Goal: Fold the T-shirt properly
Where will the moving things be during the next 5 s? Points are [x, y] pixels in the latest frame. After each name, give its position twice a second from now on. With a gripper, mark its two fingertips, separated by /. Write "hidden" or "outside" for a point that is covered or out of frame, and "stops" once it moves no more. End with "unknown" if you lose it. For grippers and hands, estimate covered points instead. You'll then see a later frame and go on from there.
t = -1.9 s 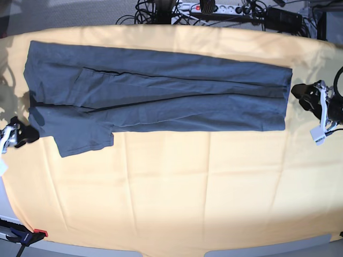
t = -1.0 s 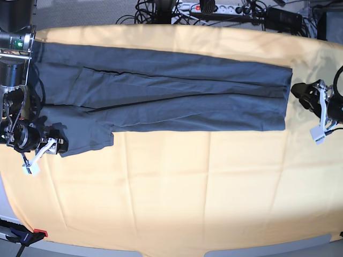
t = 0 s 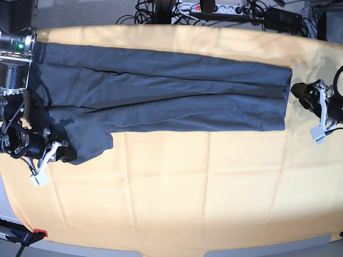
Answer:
dark blue T-shirt: [147, 94] [150, 91] [152, 92] [152, 92] [152, 92] [152, 92] [152, 92] [152, 92] [161, 90] stops
robot's left gripper: [300, 101]/[293, 91] [300, 101]/[293, 91] [300, 101]/[293, 91] [303, 107]/[295, 97] [333, 148]/[324, 141] [324, 120]/[317, 120] [294, 109]/[287, 110] [276, 102]/[270, 103] [278, 101]/[277, 102] [308, 107]/[308, 108] [283, 116]/[282, 116]
robot's right gripper: [78, 158]/[77, 158] [81, 119]/[80, 121] [75, 78]/[74, 79] [75, 64]/[66, 80] [44, 113]/[43, 113] [66, 99]/[66, 99] [68, 93]/[67, 93] [69, 94]/[68, 95] [78, 113]/[70, 117] [81, 106]/[73, 110] [81, 106]/[73, 110]

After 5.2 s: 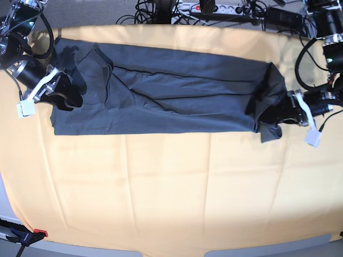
dark blue T-shirt: [160, 92] [148, 90] [148, 90] [148, 90] [148, 90] [148, 90] [148, 90] [138, 95] [105, 96] [121, 97] [134, 96]
robot's left gripper: [264, 121]/[264, 120] [215, 113]/[215, 112] [207, 117]/[201, 109] [216, 105]/[216, 105] [217, 99]/[217, 99] [218, 98]/[218, 98] [217, 98]/[216, 98] [245, 113]/[244, 113] [262, 115]/[261, 115] stops
robot's right gripper: [81, 106]/[73, 110] [81, 106]/[73, 110] [81, 106]/[73, 110] [80, 115]/[71, 120] [69, 93]/[50, 93] [80, 88]/[67, 87] [81, 90]/[80, 90] [63, 103]/[61, 103] [26, 113]/[24, 113] [80, 116]/[78, 118] [134, 104]/[133, 106]

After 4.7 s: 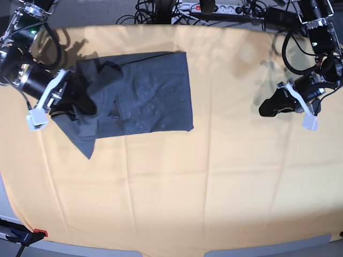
dark blue T-shirt: [128, 97] [138, 96] [145, 95] [145, 95] [145, 95] [150, 99] [154, 95] [154, 95] [153, 96] [152, 104] [154, 116]
robot's left gripper: [262, 114]/[261, 114] [262, 114]/[261, 114] [262, 114]/[261, 114] [262, 114]/[261, 114] [262, 114]/[261, 114] [262, 114]/[261, 114] [255, 115]/[255, 115] [194, 74]/[194, 74] [175, 48]/[175, 48] [176, 68]/[176, 68] [182, 105]/[182, 105]
robot's right gripper: [94, 115]/[93, 116] [149, 97]/[147, 99] [189, 70]/[179, 96] [123, 135]/[123, 135] [147, 104]/[146, 105] [207, 114]/[207, 114] [152, 123]/[152, 124] [127, 142]/[126, 143] [126, 149]/[125, 149] [117, 137]/[116, 137] [120, 112]/[119, 113]

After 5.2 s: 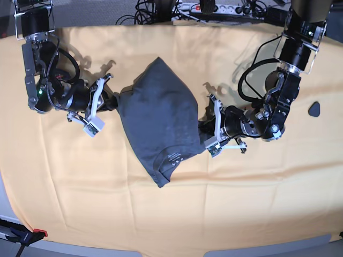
dark blue T-shirt: [161, 120] [160, 116] [160, 116] [162, 115] [163, 115] [163, 115] [160, 114] [153, 113] [154, 113] [150, 114] [152, 120]
robot's left gripper: [203, 129]/[203, 129] [214, 148]/[214, 148] [233, 126]/[233, 126] [217, 134]/[217, 134] [209, 163]/[209, 163] [225, 144]/[225, 144] [204, 125]/[204, 125] [207, 127]/[207, 127] [202, 113]/[202, 113] [184, 111]/[184, 111] [194, 145]/[194, 145]
robot's right gripper: [122, 104]/[121, 104] [103, 104]/[102, 104] [102, 120]/[101, 120] [120, 102]/[119, 102] [128, 87]/[127, 88] [120, 104]/[119, 105] [140, 96]/[139, 97] [103, 117]/[102, 118] [108, 120]/[108, 121] [117, 103]/[117, 104] [113, 84]/[112, 84]

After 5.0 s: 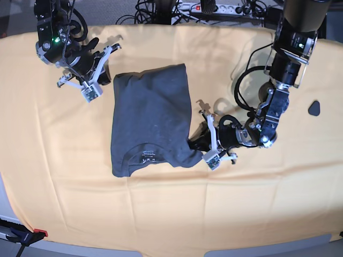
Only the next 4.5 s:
robot's left gripper: [194, 145]/[194, 145] [185, 144]/[185, 144] [173, 124]/[173, 124] [189, 114]/[189, 114] [225, 76]/[225, 76] outside outside outside outside outside
robot's right gripper: [113, 84]/[112, 84] [143, 92]/[142, 93] [126, 83]/[126, 84] [104, 103]/[103, 103] [72, 64]/[71, 64] [62, 2]/[61, 2] outside outside outside outside

